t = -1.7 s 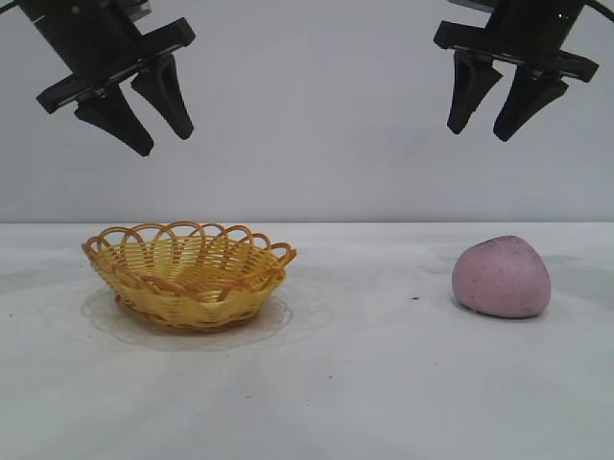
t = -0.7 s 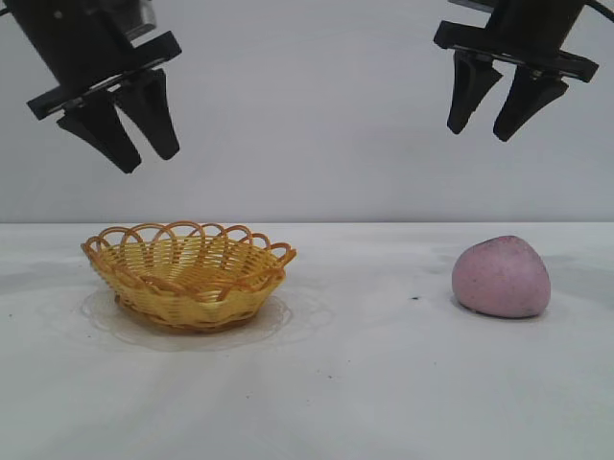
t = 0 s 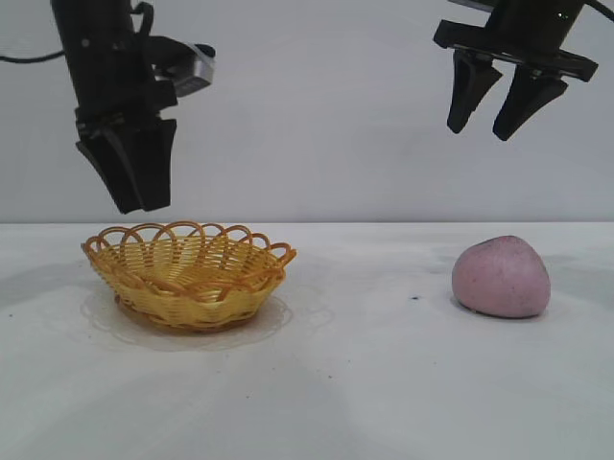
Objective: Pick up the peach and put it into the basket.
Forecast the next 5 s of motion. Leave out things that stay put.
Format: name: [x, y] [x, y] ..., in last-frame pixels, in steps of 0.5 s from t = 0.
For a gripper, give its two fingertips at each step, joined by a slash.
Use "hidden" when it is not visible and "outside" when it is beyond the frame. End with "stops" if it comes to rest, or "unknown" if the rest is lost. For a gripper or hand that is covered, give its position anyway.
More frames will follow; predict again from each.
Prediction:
yellow wicker basket: [189, 276] [188, 275] [203, 260] [257, 209] [292, 207] [304, 247] [306, 272] stops
robot's left gripper: [139, 216]/[154, 215] [136, 267]/[150, 268] [148, 266]/[148, 266] [177, 177]/[177, 177] [216, 232]/[216, 232] [222, 279]/[222, 279] [208, 290]/[246, 265] [134, 224]/[177, 207] [10, 198]/[44, 201] outside outside

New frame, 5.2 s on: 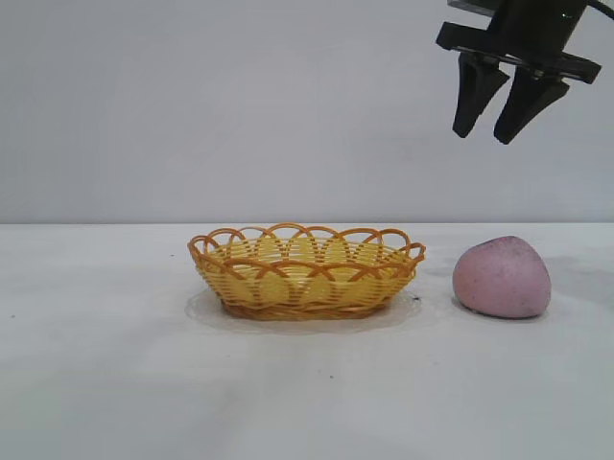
pink peach: [501, 278] [501, 278] [501, 278] [501, 278] [501, 278] [501, 278] [501, 278] [501, 278] [478, 215] [400, 163] [326, 207]
robot's right gripper: [461, 141]/[490, 147] [459, 141]/[489, 147] [459, 141]/[489, 147] [460, 141]/[489, 147] [463, 145]/[493, 151] [490, 140]/[522, 147] [483, 175]/[519, 177] [471, 243]/[509, 244] [493, 247]/[493, 247] [390, 142]/[390, 142] [317, 197]/[317, 197]

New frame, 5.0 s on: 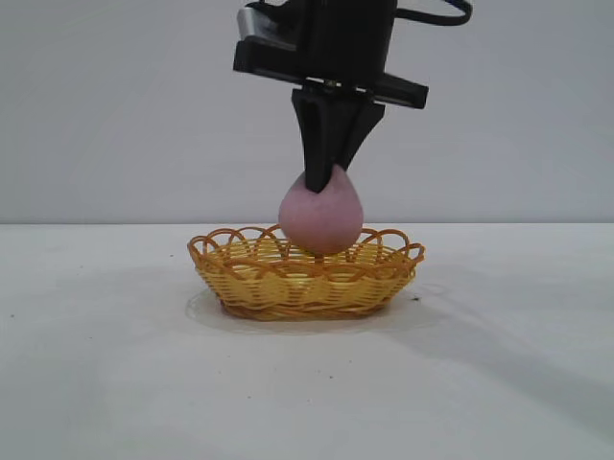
pink peach: [320, 212] [307, 258] stops
robot's right gripper: [316, 201]/[316, 201] [292, 205]/[333, 208] [391, 172]/[430, 176] [538, 167]/[580, 170] [598, 55]/outside outside outside stops

